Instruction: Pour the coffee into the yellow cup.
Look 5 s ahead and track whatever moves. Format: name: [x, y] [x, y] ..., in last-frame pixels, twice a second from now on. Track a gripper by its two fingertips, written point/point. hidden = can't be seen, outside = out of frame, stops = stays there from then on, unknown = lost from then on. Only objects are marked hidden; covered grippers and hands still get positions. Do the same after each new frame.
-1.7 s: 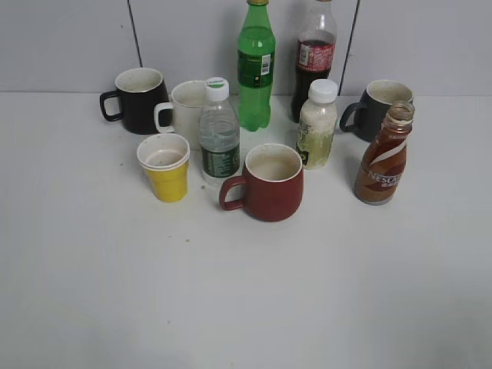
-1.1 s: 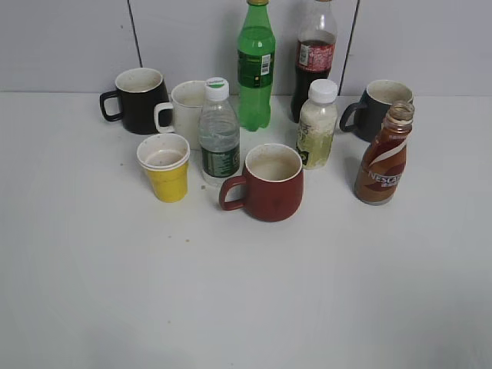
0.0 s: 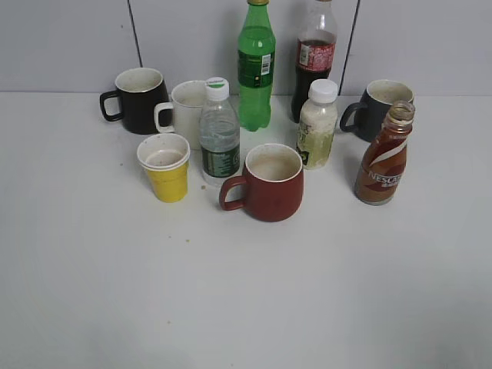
robot's left gripper: outside outside outside outside/[25, 46] [31, 126]/[72, 130] [64, 151]/[101, 163] [110, 177]/[141, 196] [140, 170]/[167, 192] [150, 168]/[175, 189] [163, 159]/[188, 180] [177, 161]/[199, 182]
robot's right gripper: outside outside outside outside [386, 124]/[432, 109] [378, 168]/[421, 156] [375, 185]/[416, 174] [379, 183]/[421, 174] [379, 183]/[421, 173] [378, 177]/[420, 167] [378, 177]/[420, 167]

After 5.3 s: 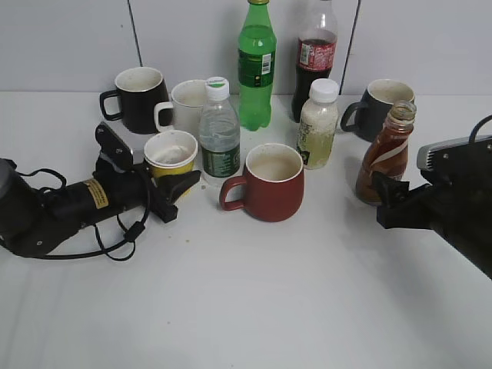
yellow paper cup: [171, 165] [165, 165] [160, 171] [158, 181] [161, 184] [177, 182] [196, 177] [214, 172] [226, 171] [228, 174] [230, 178]
brown Nescafe coffee bottle: [384, 155] [385, 155] [386, 154] [384, 149] [378, 126] [332, 115] [311, 115] [300, 117] [292, 116] [290, 111] [288, 107]
robot's left gripper: [181, 160]/[197, 174] [178, 165]/[192, 177] [172, 165]/[186, 178] [171, 178]/[184, 191] [173, 180]/[186, 194] [192, 181]/[205, 195] [214, 161]/[228, 175] [241, 165]/[254, 181] [239, 166]/[252, 183] [242, 173]/[254, 190] [244, 175]/[255, 193]
robot's right gripper: [378, 177]/[420, 167] [372, 184]/[413, 177] [360, 170]/[398, 166] [356, 171]/[388, 168] [352, 164]/[384, 158] [315, 133]/[344, 112] [285, 124]/[305, 93] [289, 127]/[300, 91] [291, 127]/[298, 91] [291, 119]/[296, 83] [291, 109]/[295, 73]

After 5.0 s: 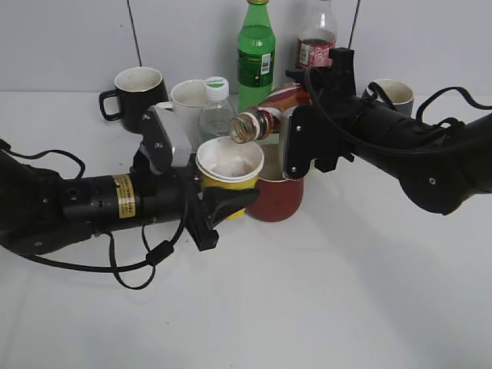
yellow paper cup: [230, 178] [231, 180] [232, 181] [232, 182] [232, 182] [230, 175] [212, 154] [168, 155] [156, 157] [162, 160] [162, 168]
brown Nescafe coffee bottle: [288, 107] [287, 106] [286, 105] [285, 104] [285, 103] [287, 97] [304, 78] [386, 84] [407, 111] [392, 120] [390, 121]
robot's left gripper: [244, 175]/[255, 193] [246, 180]/[257, 198] [246, 181]/[257, 199] [246, 181]/[257, 200] [246, 181]/[257, 200] [246, 181]/[257, 200] [230, 152]/[243, 167] [185, 153]/[199, 165] [166, 156]/[182, 164] [171, 162]/[186, 170] [168, 169]/[188, 180]
robot's right gripper: [291, 109]/[295, 73] [292, 100]/[293, 64] [292, 99]/[293, 63] [292, 99]/[293, 63] [292, 98]/[293, 62] [289, 98]/[296, 61] [289, 95]/[315, 66] [355, 119]/[392, 112] [373, 140]/[408, 135] [358, 149]/[391, 142] [358, 149]/[391, 142]

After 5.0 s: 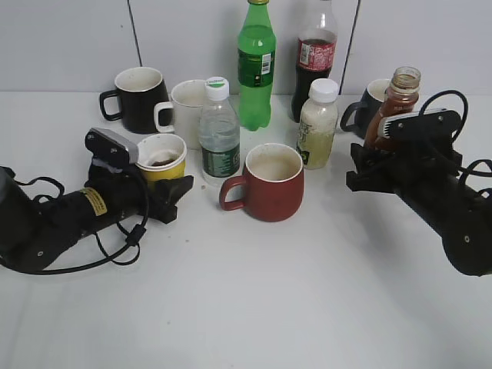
brown Nescafe coffee bottle: [390, 121] [384, 132] [372, 151] stops
robot's left gripper: [168, 169]/[188, 180] [165, 172]/[189, 184] [153, 177]/[180, 190] [146, 181]/[174, 194] [127, 187]/[156, 201] [100, 214]/[133, 225] [16, 206]/[61, 217] outside outside stops
robot's right gripper: [358, 149]/[391, 142] [354, 156]/[386, 150] [344, 170]/[374, 165] [340, 176]/[376, 170] [345, 187]/[382, 181] [357, 211]/[396, 207] [401, 222]/[448, 214] outside outside outside outside

